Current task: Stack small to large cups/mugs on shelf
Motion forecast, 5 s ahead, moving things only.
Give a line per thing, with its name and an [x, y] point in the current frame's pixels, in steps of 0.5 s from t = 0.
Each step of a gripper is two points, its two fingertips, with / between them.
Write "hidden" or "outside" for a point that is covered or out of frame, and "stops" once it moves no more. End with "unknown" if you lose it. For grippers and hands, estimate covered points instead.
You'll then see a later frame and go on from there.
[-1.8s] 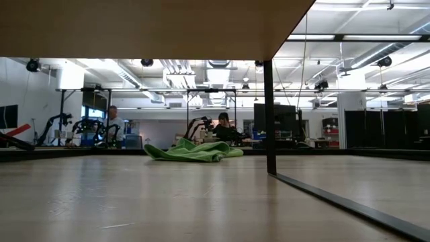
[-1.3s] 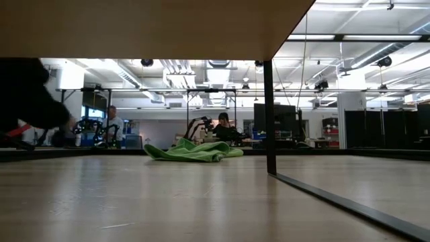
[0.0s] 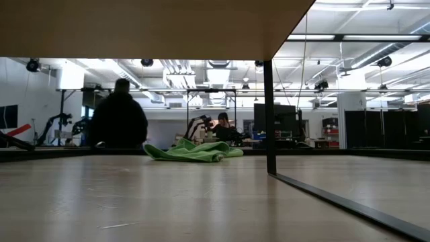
red mug: hidden hidden hidden hidden hidden [386, 103] [312, 108] [238, 90] [198, 101] [193, 112] [192, 122]
robot's right gripper: outside outside outside outside outside [367, 89]/[367, 89] [310, 102]/[310, 102] [239, 85]/[239, 85] [207, 99]/[207, 99] [202, 109]/[202, 110] [202, 119]/[202, 119]

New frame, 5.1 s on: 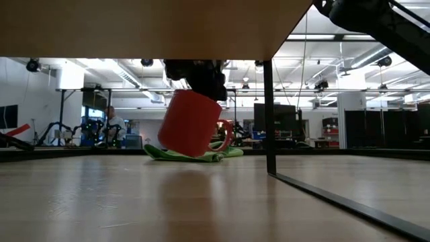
red mug: [192, 124] [189, 136] stops
robot's left gripper: outside outside outside outside [145, 24]/[147, 21] [170, 69]/[171, 67] [183, 92]/[183, 90] [191, 100]/[190, 98] [193, 117]/[191, 116] [196, 113]/[194, 112] [197, 119]/[196, 119]
robot's right gripper: [202, 119]/[202, 119] [195, 117]/[197, 119] [186, 105]/[188, 108] [219, 46]/[220, 50] [256, 0]/[258, 4] outside outside stops

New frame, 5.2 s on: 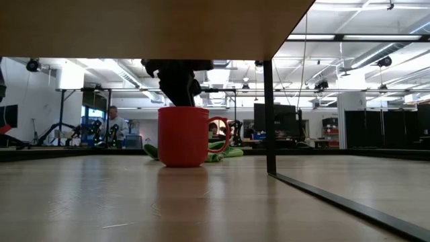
red mug: [187, 136] [186, 136] [176, 117] [151, 69] hidden hidden hidden hidden hidden hidden hidden
robot's left gripper: [197, 123]/[195, 122] [197, 126]/[196, 125] [181, 116]/[181, 116] [154, 67]/[154, 67] [117, 29]/[117, 29] [102, 12]/[102, 12] outside outside outside outside outside
robot's right gripper: outside outside outside outside outside outside outside/[272, 1] outside/[273, 1] outside stops

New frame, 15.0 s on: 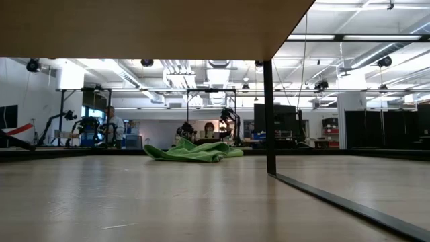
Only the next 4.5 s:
robot's left gripper: outside outside outside [100, 14]/[100, 14] [105, 20]/[105, 20] [107, 27]/[107, 27] stops
robot's right gripper: outside outside outside outside [300, 1]/[297, 7] [320, 19]/[317, 25] [332, 29]/[329, 35] [338, 39]/[334, 44] [339, 66]/[336, 71] [340, 71]/[337, 76]

